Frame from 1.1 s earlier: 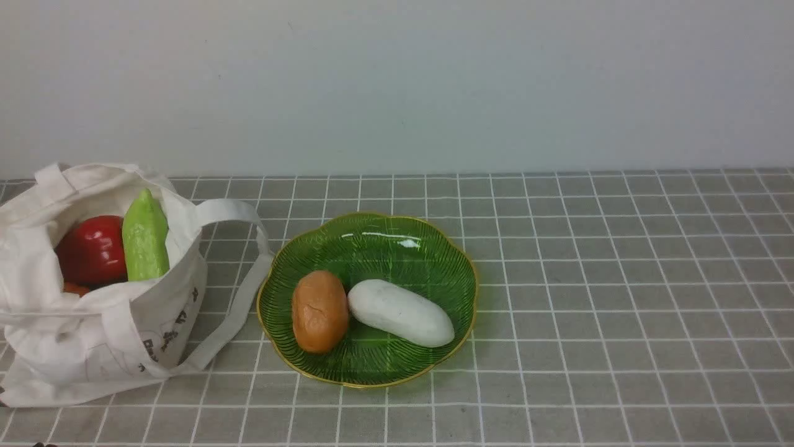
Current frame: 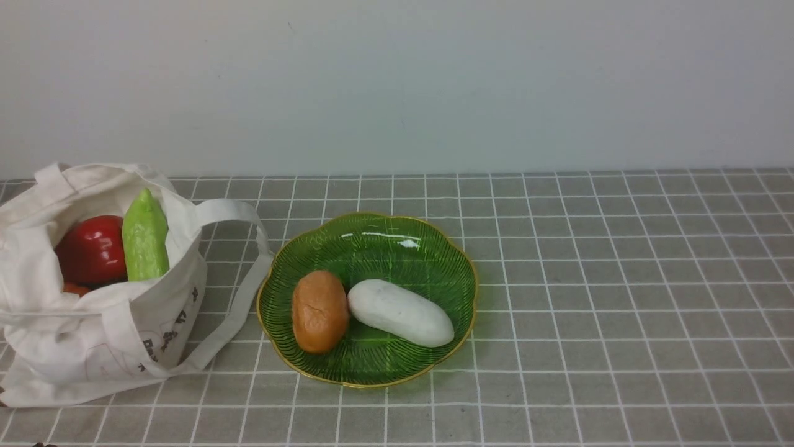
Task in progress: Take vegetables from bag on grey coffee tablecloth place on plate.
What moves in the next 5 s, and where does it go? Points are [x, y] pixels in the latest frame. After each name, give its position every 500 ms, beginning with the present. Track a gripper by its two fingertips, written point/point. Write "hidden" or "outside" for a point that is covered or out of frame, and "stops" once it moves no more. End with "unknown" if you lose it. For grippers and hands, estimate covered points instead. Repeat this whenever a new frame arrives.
green cucumber: [145, 241] [145, 241] [145, 241] [145, 241] [145, 242] [145, 245] [145, 247] [192, 242] [280, 231] [357, 224] [364, 243]
robot's left gripper: outside [46, 410]/[46, 410] outside [70, 220]/[70, 220] [122, 225]/[128, 225] [115, 210]/[161, 213] [137, 218]/[175, 218] [111, 185]/[143, 186] [219, 122]/[251, 126] [352, 176]/[380, 180] [347, 206]/[380, 208]

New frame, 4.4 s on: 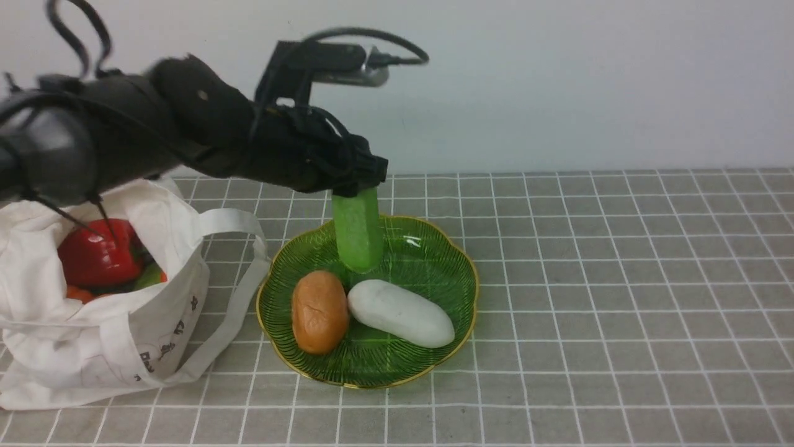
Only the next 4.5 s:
green cucumber: [356, 221] [363, 240] [370, 260] stops
robot's left gripper: [349, 169]/[377, 174] [348, 204]/[379, 205] [342, 165]/[387, 176] [176, 60]/[176, 60] outside outside outside outside outside outside

